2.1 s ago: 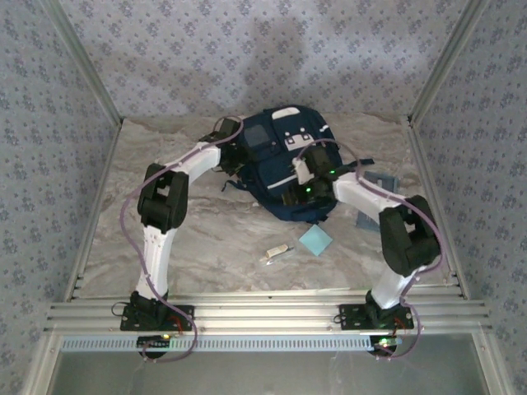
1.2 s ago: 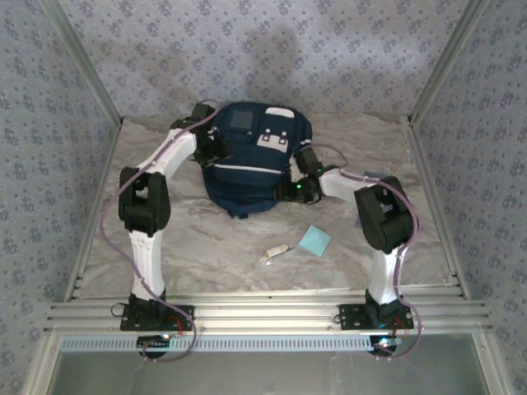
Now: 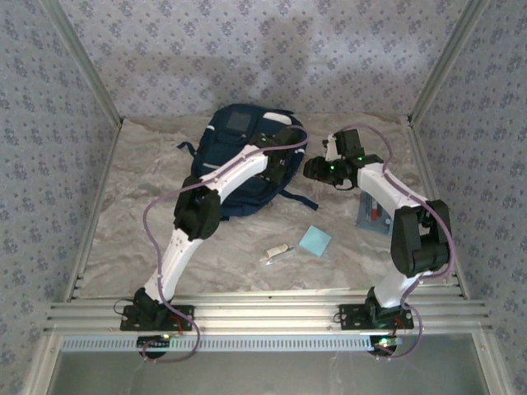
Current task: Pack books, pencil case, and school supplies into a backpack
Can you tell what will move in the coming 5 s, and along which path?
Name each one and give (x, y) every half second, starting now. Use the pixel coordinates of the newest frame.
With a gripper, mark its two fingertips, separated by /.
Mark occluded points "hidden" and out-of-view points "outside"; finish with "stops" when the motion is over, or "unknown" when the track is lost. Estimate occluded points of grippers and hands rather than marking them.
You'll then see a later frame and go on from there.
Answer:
navy blue backpack: (247, 160) (245, 162) (246, 168) (250, 176) (252, 176) (252, 177) (256, 178) (258, 178) (256, 171) (255, 167) (253, 169)
left gripper: (276, 184)/(282, 175) (271, 184)/(278, 176) (269, 187)/(275, 180) (274, 193)/(279, 187) (276, 192)/(281, 187) (277, 192)/(283, 186) (281, 194)/(286, 188) (282, 192)/(287, 186) (281, 181)/(286, 175) (279, 177)/(285, 171) (279, 182)/(285, 176)
right gripper: (304, 175)/(306, 165) (301, 172)/(303, 161) (295, 166)/(296, 156) (288, 165)/(289, 155) (285, 169)/(286, 158) (286, 171)/(286, 160) (291, 174)/(291, 164) (296, 180)/(297, 170) (292, 195)/(291, 185) (295, 187)/(294, 177) (294, 173)/(293, 164)

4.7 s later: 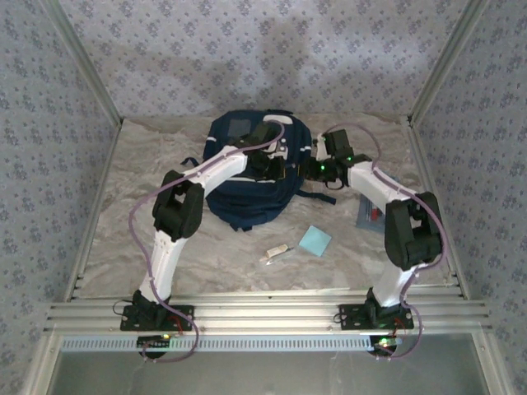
left gripper: (279, 179)/(285, 173) (279, 184)/(286, 178) (259, 181)/(269, 175) (239, 178)/(251, 173) (231, 177)/(245, 172) (231, 176)/(245, 171) (232, 176)/(246, 171) (244, 173)/(258, 168) (254, 173)/(268, 169) stops
right gripper: (300, 176)/(300, 166) (290, 171)/(289, 162) (288, 179)/(285, 171) (286, 186)/(280, 179) (287, 187)/(280, 180) (290, 183)/(283, 176) (296, 179)/(292, 171) (295, 177)/(293, 168) (291, 179)/(286, 169) (289, 181)/(282, 172) (287, 176)/(280, 167)

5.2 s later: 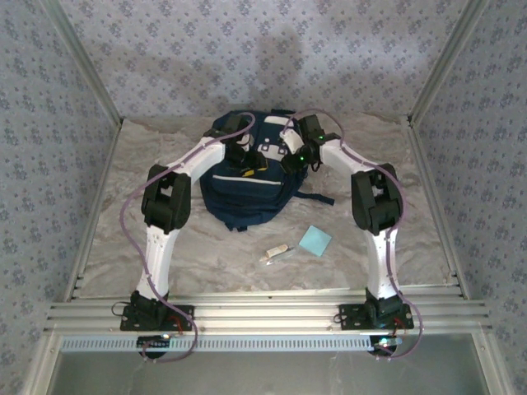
left gripper: (254, 173)/(268, 168) (254, 173)/(268, 168) (255, 174)/(268, 169) (255, 174)/(268, 169) (256, 174)/(269, 169) (256, 174)/(270, 169) (255, 173)/(270, 168) (257, 166)/(271, 163) (261, 158)/(274, 154) (256, 158)/(269, 153) (244, 156)/(259, 151)
right gripper: (287, 173)/(280, 164) (291, 173)/(284, 163) (295, 173)/(288, 163) (288, 175)/(281, 166) (291, 174)/(285, 166) (292, 174)/(286, 165) (288, 174)/(283, 165) (293, 176)/(288, 168) (283, 189)/(280, 180) (267, 203)/(263, 194) (263, 203)/(259, 194)

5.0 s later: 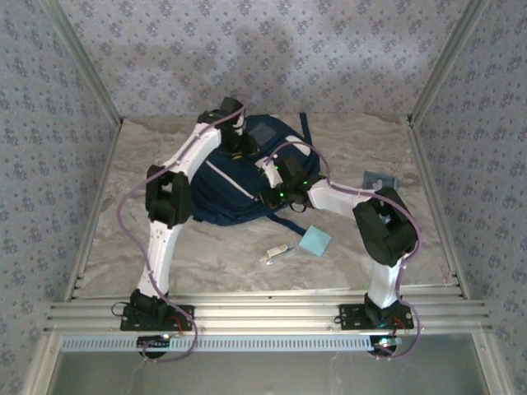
navy blue backpack: (252, 171) (258, 167) (264, 164) (270, 161) (270, 160) (268, 160) (266, 160) stops
left gripper: (244, 156)/(259, 151) (223, 201)/(240, 197) (229, 202)/(243, 196) (234, 204)/(246, 195) (234, 201)/(246, 193) (232, 198)/(245, 190) (230, 196)/(244, 188) (229, 194)/(243, 187) (234, 192)/(248, 184) (246, 191)/(260, 183) (253, 194)/(264, 187)
right gripper: (263, 203)/(259, 194) (279, 193)/(276, 184) (269, 198)/(265, 189) (258, 203)/(254, 194) (263, 200)/(260, 191) (272, 195)/(270, 186) (274, 193)/(273, 184) (263, 195)/(262, 184) (270, 190)/(269, 180) (293, 181)/(292, 172) (292, 181)/(291, 172)

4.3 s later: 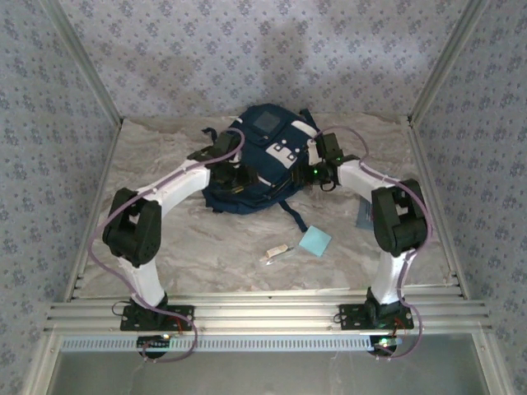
navy blue backpack: (263, 160) (262, 159) (262, 159) (262, 159) (262, 159) (272, 159) (288, 159) (290, 160) (289, 159) stops
left gripper: (244, 189)/(258, 181) (251, 193)/(262, 185) (257, 196)/(267, 189) (264, 200)/(271, 193) (250, 198)/(256, 193) (263, 194)/(265, 187) (299, 186)/(296, 178) (307, 185)/(304, 178) (307, 186)/(305, 179) (298, 185)/(295, 179) (284, 184)/(281, 178)
right gripper: (293, 181)/(292, 172) (292, 181)/(291, 172) (292, 181)/(291, 172) (291, 181)/(290, 172) (294, 179)/(293, 170) (300, 183)/(300, 173) (309, 191)/(312, 180) (318, 191)/(314, 176) (319, 188)/(312, 175) (321, 180)/(314, 169) (327, 171)/(320, 159)

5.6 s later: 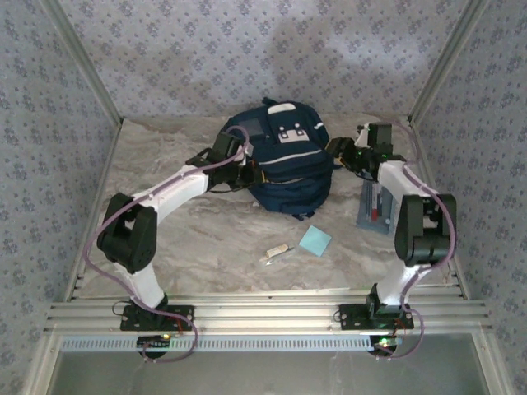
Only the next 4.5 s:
translucent pencil case with pens: (378, 203) (378, 203) (378, 203) (378, 203) (378, 203) (378, 203) (378, 203) (379, 203) (378, 195) (376, 182)
left gripper: (267, 183)/(264, 177) (293, 181)/(291, 175) (292, 184)/(290, 178) (269, 181)/(268, 175) (248, 171)/(246, 165) (249, 173)/(249, 166) (276, 179)/(276, 169) (288, 189)/(291, 175) (293, 191)/(298, 175) (293, 187)/(299, 172)
right gripper: (334, 160)/(326, 147) (319, 184)/(304, 168) (308, 183)/(301, 172) (307, 184)/(300, 174) (310, 180)/(299, 170) (333, 177)/(318, 166) (376, 182)/(371, 174) (390, 199)/(385, 192) (389, 196)/(384, 190) (378, 180)/(374, 175)

